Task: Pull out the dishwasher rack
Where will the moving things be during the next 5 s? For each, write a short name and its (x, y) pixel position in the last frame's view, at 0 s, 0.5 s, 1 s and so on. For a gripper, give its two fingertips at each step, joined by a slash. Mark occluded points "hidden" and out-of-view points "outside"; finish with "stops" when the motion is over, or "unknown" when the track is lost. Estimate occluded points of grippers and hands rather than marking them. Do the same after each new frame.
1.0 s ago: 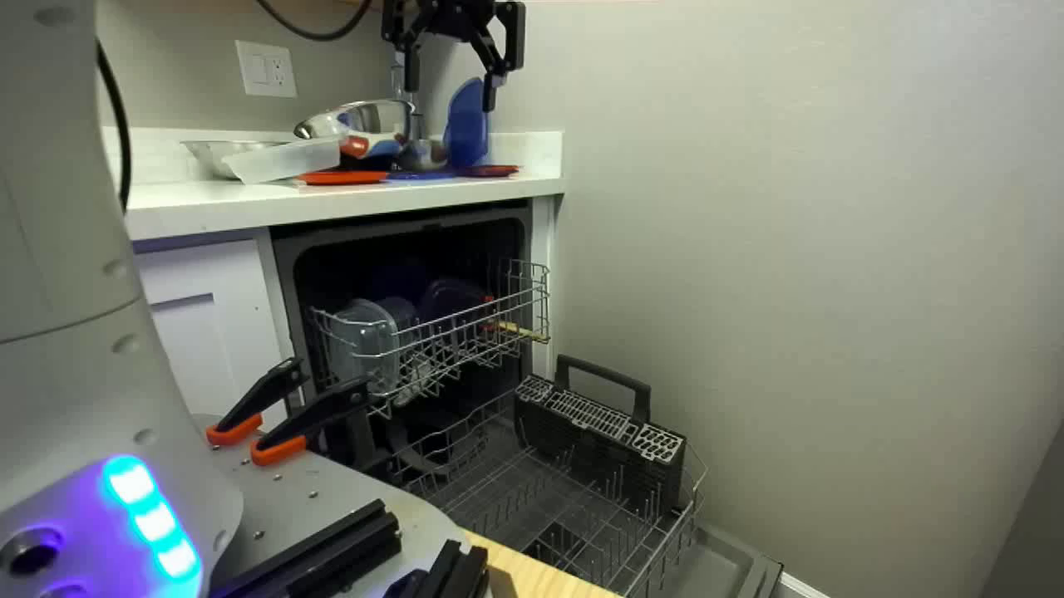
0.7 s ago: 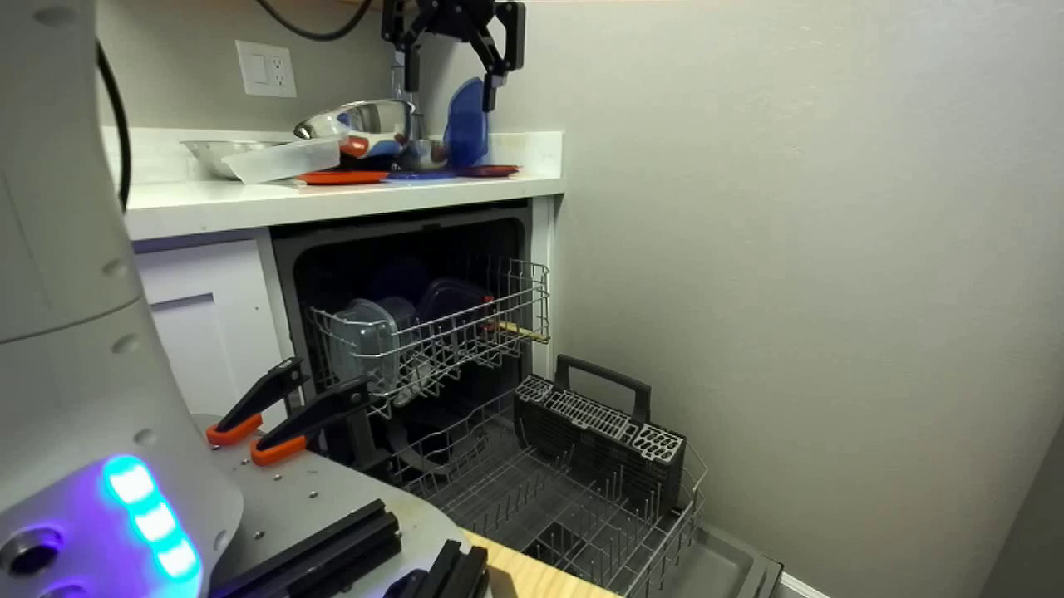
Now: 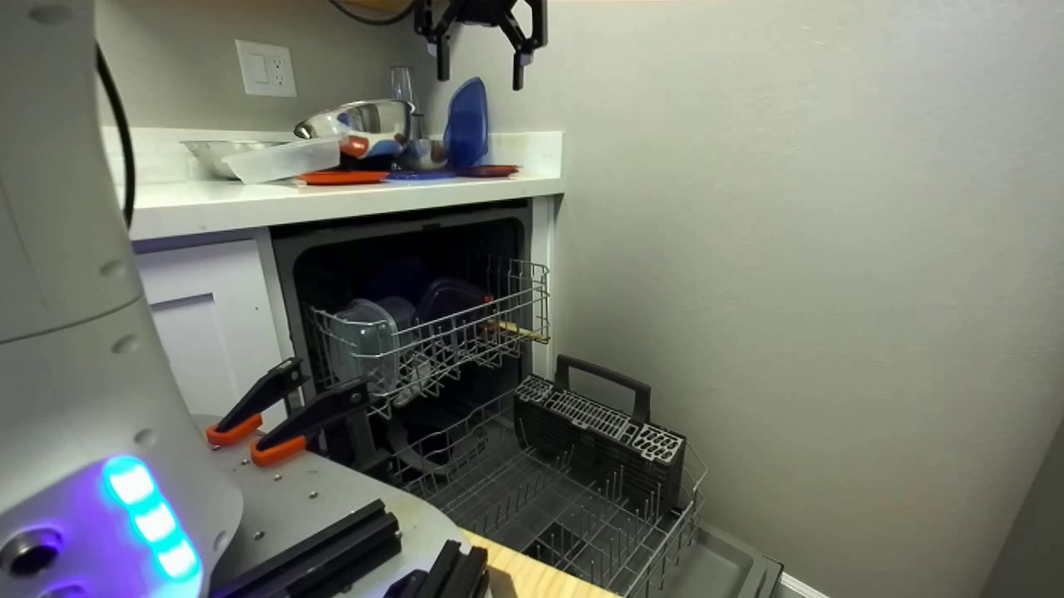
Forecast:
gripper: (515, 90)/(448, 83) (555, 127)/(498, 125) (560, 203)/(513, 197) (543, 244)/(501, 235) (541, 249)/(500, 239) (539, 254)/(498, 244) (525, 285)/(491, 273) (523, 307)/(492, 293) (527, 318)/(496, 304) (543, 322)/(513, 308) (559, 345)/(529, 331)

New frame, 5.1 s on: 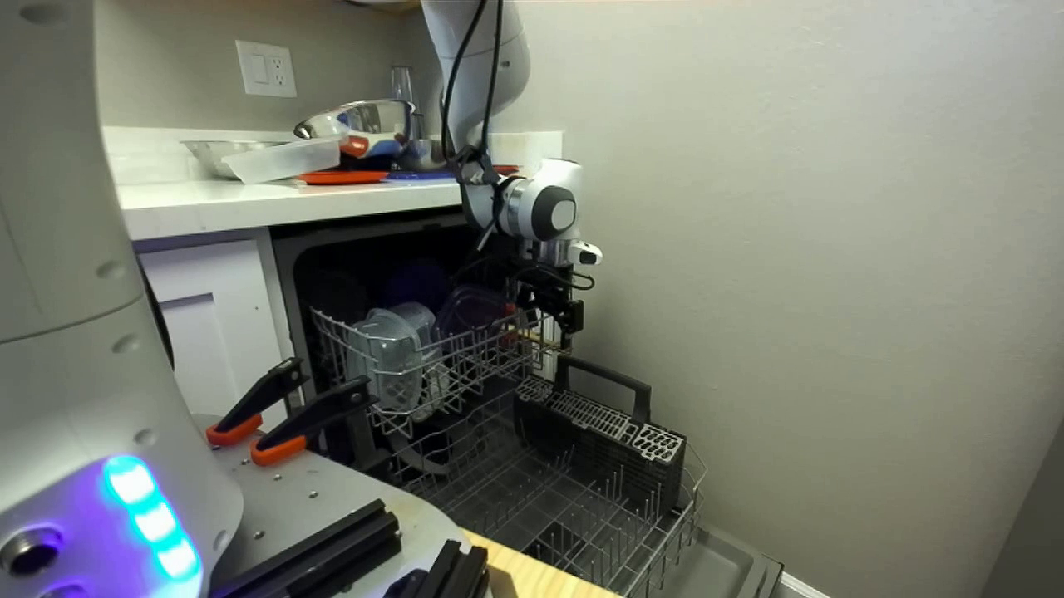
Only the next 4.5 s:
gray wire dishwasher rack with containers: (434, 334) (451, 343) (470, 352) (486, 360) (500, 367) stops
gripper: (563, 348)/(533, 334) (600, 356)/(568, 342) (625, 365)/(592, 351) (664, 380)/(628, 365) (693, 391)/(655, 375) (697, 394)/(660, 377) (705, 396)/(668, 379) (664, 333)/(628, 320) (637, 254)/(598, 249) (628, 225)/(587, 224)

